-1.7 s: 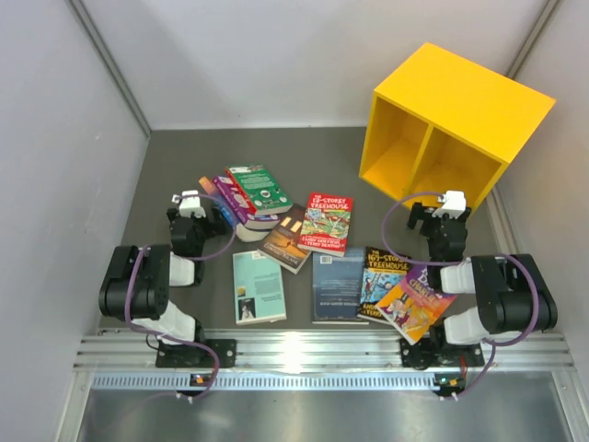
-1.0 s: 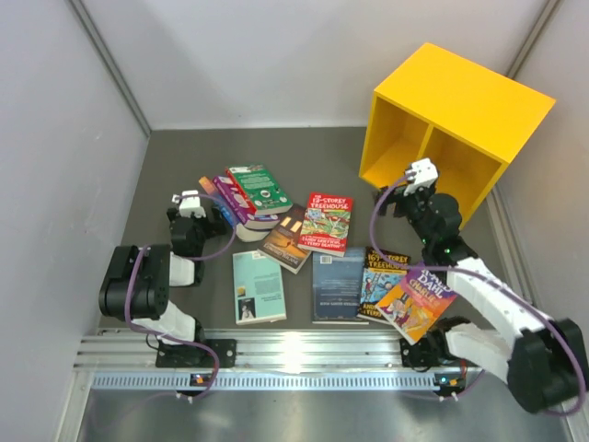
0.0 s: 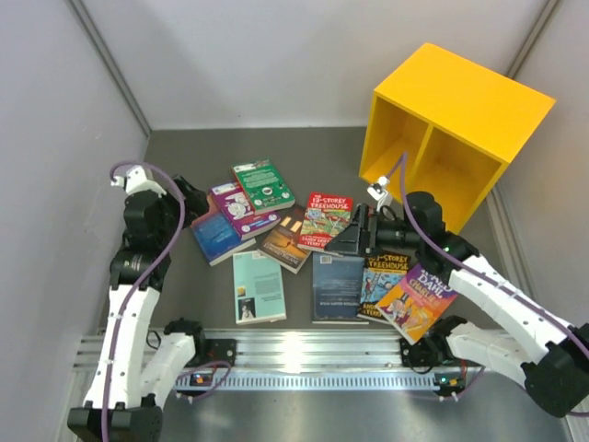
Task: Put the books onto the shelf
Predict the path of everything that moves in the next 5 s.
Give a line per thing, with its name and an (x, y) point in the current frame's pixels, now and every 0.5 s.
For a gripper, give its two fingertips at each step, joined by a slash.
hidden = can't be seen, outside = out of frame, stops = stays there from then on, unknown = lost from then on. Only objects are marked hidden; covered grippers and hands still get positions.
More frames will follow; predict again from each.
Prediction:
purple book: (245, 209) (245, 209) (245, 209) (245, 209) (252, 202) (278, 184) (311, 225) (330, 247) (330, 235) (344, 247) (410, 226)
green book: (263, 187) (263, 187) (263, 187) (263, 187) (273, 180) (280, 182) stops
robot's left gripper: (177, 211)/(205, 194) (208, 255)/(232, 238) (222, 251)/(243, 232) (227, 234)/(246, 216) (242, 214)/(246, 210) (259, 192)/(266, 191) (305, 241)/(312, 245) (321, 246)/(329, 249) (334, 249)/(342, 252) (315, 234)/(353, 245) (239, 227)/(278, 229)
robot's right gripper: (325, 248)/(338, 251) (330, 254)/(342, 265) (354, 246)/(363, 257) (362, 242)/(373, 255) (364, 240)/(375, 255) (365, 205)/(380, 215) (332, 196)/(353, 205) (324, 221)/(347, 232) (331, 233)/(337, 235) (342, 238)/(350, 240) (413, 210)/(423, 212)

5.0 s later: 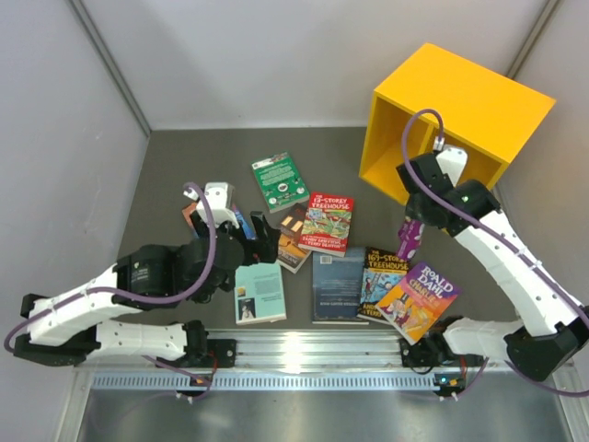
purple book: (415, 224) (440, 223) hidden (443, 174) (441, 169) stops
robot's left gripper: (239, 228)/(278, 230) (245, 234)/(284, 237) (246, 239)/(285, 239) (238, 244)/(276, 238) (242, 243)/(280, 237) (242, 242)/(280, 235) (243, 242)/(281, 234) (233, 242)/(270, 232) (246, 248)/(281, 244) (242, 248)/(276, 244) (240, 254)/(274, 250)
robot's right gripper: (418, 207)/(427, 210) (449, 213)/(457, 218) (440, 182)/(447, 186) (436, 169)/(443, 172) (434, 165)/(440, 168) (422, 155)/(442, 164) (412, 155)/(442, 165) (394, 150)/(429, 160) (327, 203)/(357, 207) (326, 236)/(352, 247) (315, 230)/(335, 243)

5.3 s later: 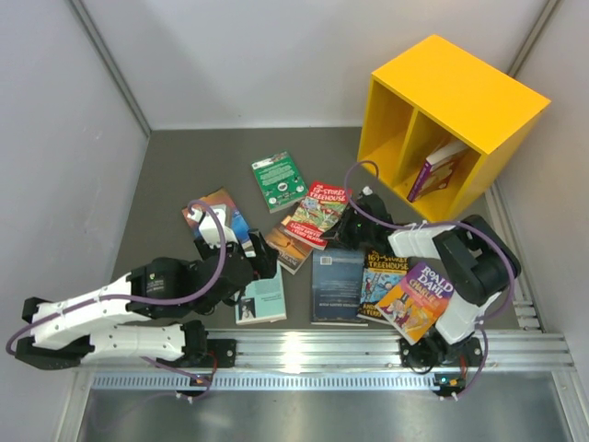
red 13-Storey Treehouse book: (318, 215) (322, 215) (323, 213) (324, 219) (329, 219) (341, 223) (379, 231) (416, 228) (443, 207) (429, 204) (427, 196)
robot's left gripper: (240, 254)/(275, 251) (254, 242)/(289, 244) (286, 225)/(312, 225) (304, 219)/(310, 219) (314, 219)/(318, 220) (320, 221)/(323, 221) (366, 231)/(370, 233) (409, 221)/(414, 224) (420, 201)/(425, 204) (403, 205)/(408, 208) (416, 189)/(421, 192)
robot's right gripper: (323, 238)/(325, 239) (333, 240)/(334, 240) (340, 240)/(341, 240) (339, 251)/(340, 251) (341, 252)/(342, 252) (344, 253)/(346, 253) (394, 214)/(428, 218) (441, 216)/(477, 227) (439, 217)/(475, 228) (423, 227)/(461, 235) (424, 233)/(462, 240)

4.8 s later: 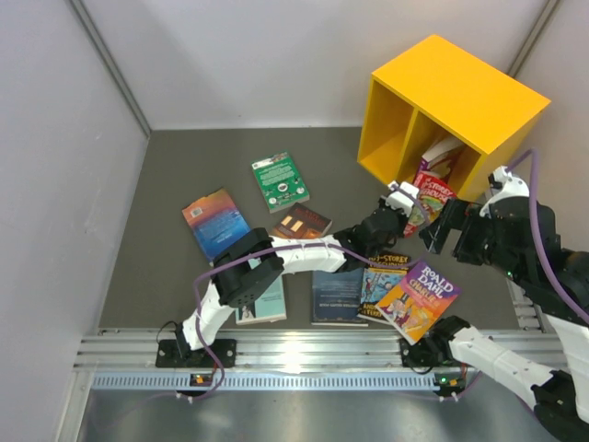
red 13-Storey Treehouse book: (428, 204) (426, 182) (428, 176) (434, 180) (434, 175) (429, 170) (430, 171) (433, 174) (436, 178) stops
robot's left gripper: (404, 204)/(409, 207) (414, 179)/(419, 181) (410, 175)/(415, 176) (418, 189)/(423, 190) (423, 182)/(427, 183) (414, 173)/(419, 174) (408, 171)/(423, 173) (398, 181)/(416, 184) (379, 189)/(402, 194) (317, 179)/(349, 180) (253, 191)/(281, 188)
robot's right gripper: (422, 231)/(460, 239) (424, 235)/(462, 243) (421, 239)/(458, 246) (420, 242)/(457, 249) (415, 262)/(451, 268) (410, 283)/(445, 289) (410, 290)/(445, 292) (410, 291)/(445, 292) (404, 282)/(439, 284) (372, 260)/(403, 262) (329, 240)/(354, 248)

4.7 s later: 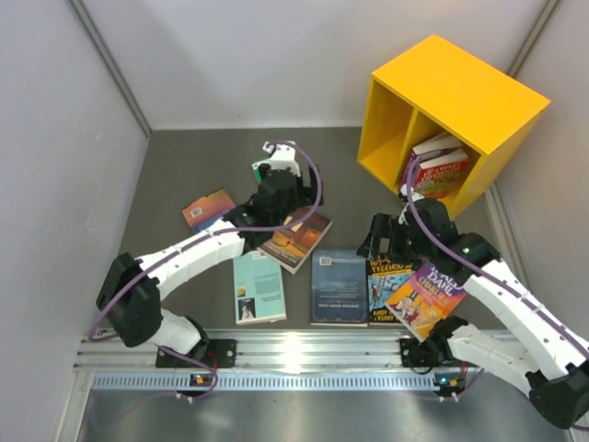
red 13-Storey Treehouse book: (437, 179) (437, 179) (437, 179) (437, 179) (437, 179) (437, 179) (437, 179) (433, 174) (429, 171) (427, 169) (426, 167)
brown and orange book: (293, 238) (293, 238) (293, 238) (302, 228) (312, 218) (372, 232) (408, 215) (415, 198) (426, 190) (439, 184) (427, 178)
robot's left gripper: (287, 182)/(320, 183) (263, 196)/(288, 194) (274, 230)/(293, 229) (286, 240)/(289, 240) (292, 226)/(295, 226) (352, 231)/(355, 233) (398, 219)/(401, 221) (403, 202)/(406, 204) (412, 193)/(415, 195) (427, 201)/(431, 202) (413, 193)/(417, 194)
robot's right gripper: (359, 252)/(388, 255) (317, 229)/(341, 238) (312, 219)/(336, 228) (314, 230)/(338, 239) (328, 201)/(355, 209) (399, 183)/(431, 195) (437, 200)/(473, 213) (446, 203)/(485, 213) (441, 209)/(483, 217) (439, 226)/(480, 232) (426, 255)/(463, 260)

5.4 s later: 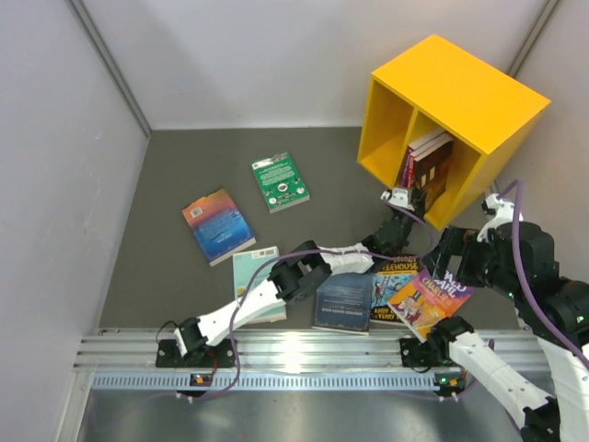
red 13-Storey Treehouse book: (426, 166) (426, 168) (428, 172) (429, 172) (429, 172) (435, 177) (435, 184) stops
brown and orange book: (432, 175) (436, 179) (443, 182) (445, 183) (445, 183) (444, 185) (442, 191) stops
robot's left gripper: (419, 189)/(423, 189) (402, 197)/(417, 199) (386, 200)/(405, 203) (386, 180)/(386, 180) (393, 172)/(393, 172) (404, 179)/(404, 179) (346, 191)/(360, 190) (314, 226)/(339, 223) (302, 293)/(328, 291) (316, 311)/(340, 304) (318, 307)/(331, 303)
robot's right gripper: (425, 257)/(462, 261) (422, 258)/(460, 261) (415, 249)/(451, 253) (407, 243)/(441, 251) (413, 246)/(447, 256) (410, 242)/(444, 253) (399, 234)/(433, 243) (365, 239)/(394, 246) (352, 287)/(379, 295) (340, 291)/(365, 299) (346, 298)/(351, 299)

